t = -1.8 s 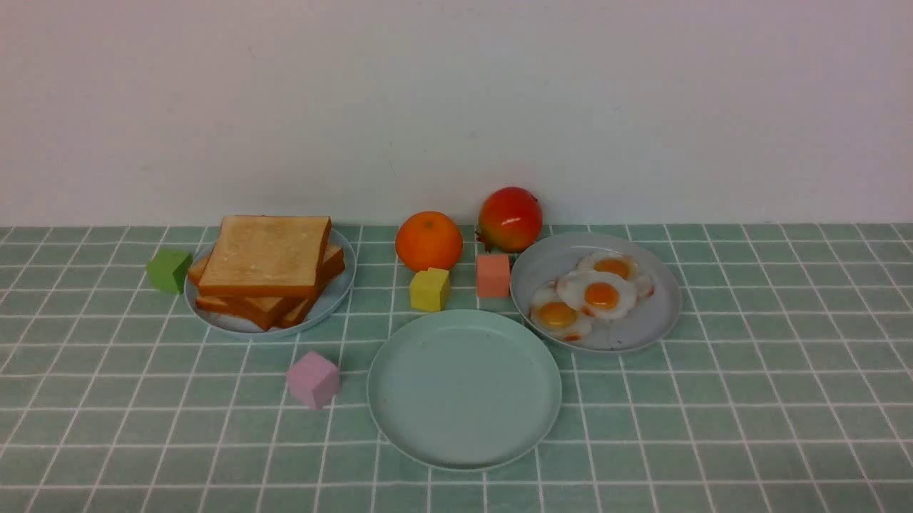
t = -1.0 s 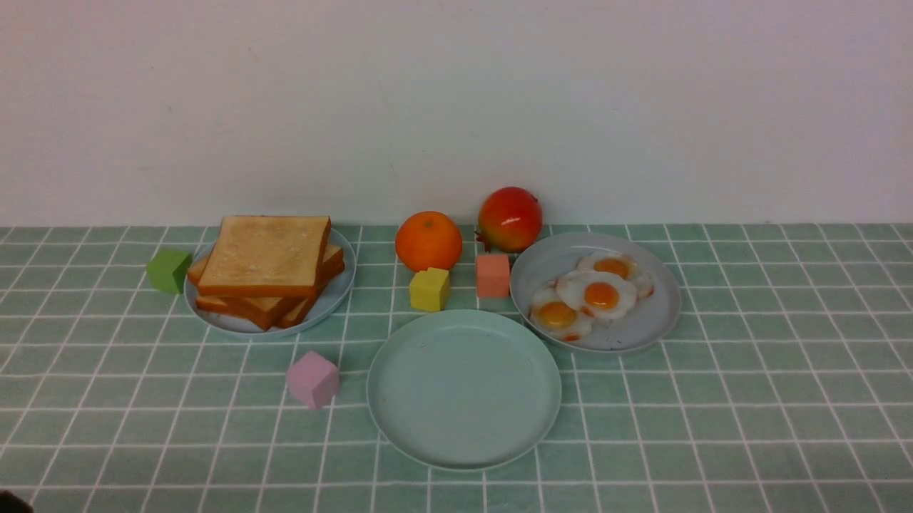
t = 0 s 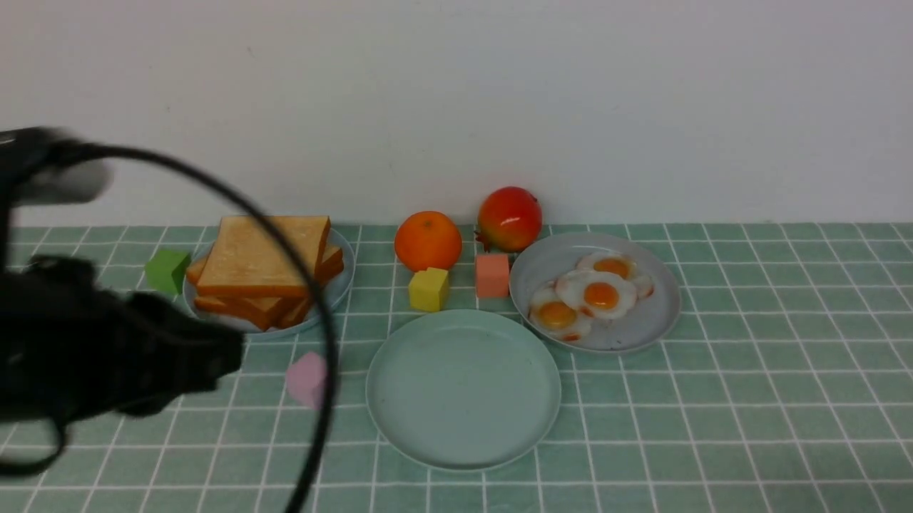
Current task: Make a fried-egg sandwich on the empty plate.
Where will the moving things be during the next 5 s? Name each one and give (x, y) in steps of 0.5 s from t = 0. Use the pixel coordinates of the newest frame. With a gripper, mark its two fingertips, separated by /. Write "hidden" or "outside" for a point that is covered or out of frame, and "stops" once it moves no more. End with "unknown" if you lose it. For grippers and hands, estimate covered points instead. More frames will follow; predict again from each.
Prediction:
toast slice: (267, 255) (267, 255) (267, 253) (267, 252) (268, 250) (270, 249) (270, 251) (288, 225) (461, 372) (465, 382) (466, 398)
robot's left gripper: (212, 347)/(232, 350) (249, 324)/(260, 328) (253, 242)/(253, 242) (248, 262)/(261, 282) (248, 241)/(262, 277) (259, 257)/(261, 295) (259, 276)/(261, 291) (280, 247)/(281, 250) (462, 388)/(463, 392) (471, 397)/(474, 408) (462, 332)/(494, 394)

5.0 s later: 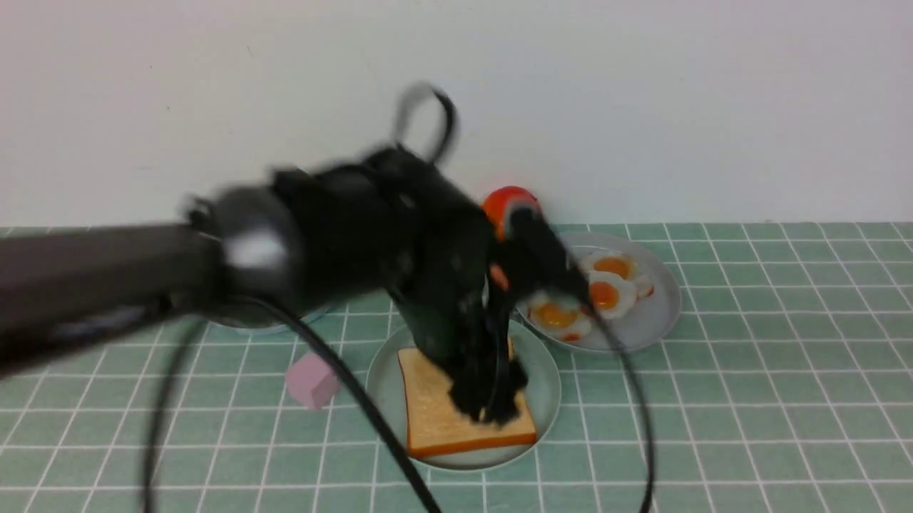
fried egg: (598, 295) (598, 295) (598, 295) (598, 295) (598, 292) (597, 279) (581, 278) (506, 332) (457, 378) (467, 393) (469, 398)
robot's left gripper: (462, 332)/(494, 394) (370, 234)/(370, 234) (184, 319)/(184, 319) (196, 307)/(196, 307) (198, 310)/(198, 310) (200, 325)/(200, 325) (194, 377)/(194, 377) (177, 380)/(178, 380) (174, 401)/(175, 402) (184, 414)/(187, 417) (303, 356)/(303, 356)
robot's right gripper: outside (719, 309)/(731, 306) (644, 275)/(670, 288) (614, 291)/(643, 309) (608, 280)/(634, 301) (614, 289)/(625, 297) (631, 235)/(637, 238) (532, 340)/(539, 343) (478, 353)/(491, 362) (591, 315)/(637, 324) (827, 229)/(828, 229)

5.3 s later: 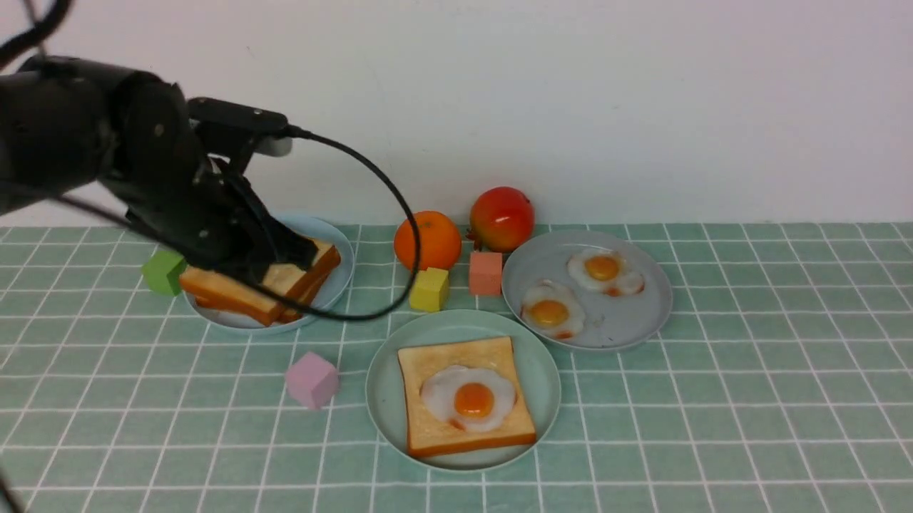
toast slice: (261, 268) (260, 269) (259, 270) (258, 271) (231, 212) (357, 306) (436, 366) (446, 378) (455, 389) (460, 394) (461, 396)
robot's left gripper: (262, 270)/(262, 270) (265, 248)/(301, 266) (267, 267)/(303, 288) (270, 277)/(295, 292) (250, 201)/(262, 207) (335, 233)/(344, 243) (460, 360)/(463, 375) (472, 393)/(474, 407) (479, 384)/(479, 398) (469, 397)/(469, 413) (470, 378)/(473, 440)

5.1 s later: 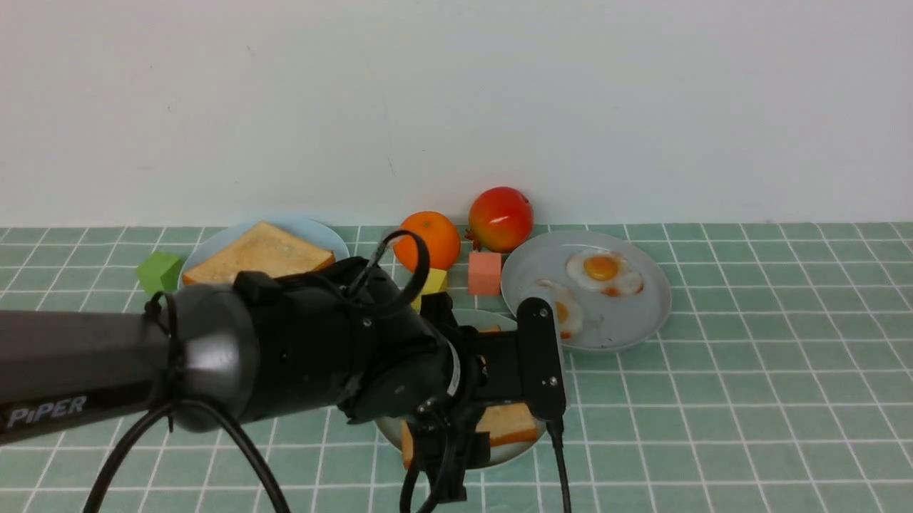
robot's left gripper: (470, 379)/(474, 443) (484, 316)/(485, 317) (153, 488)/(153, 489) outside outside outside outside outside outside outside outside

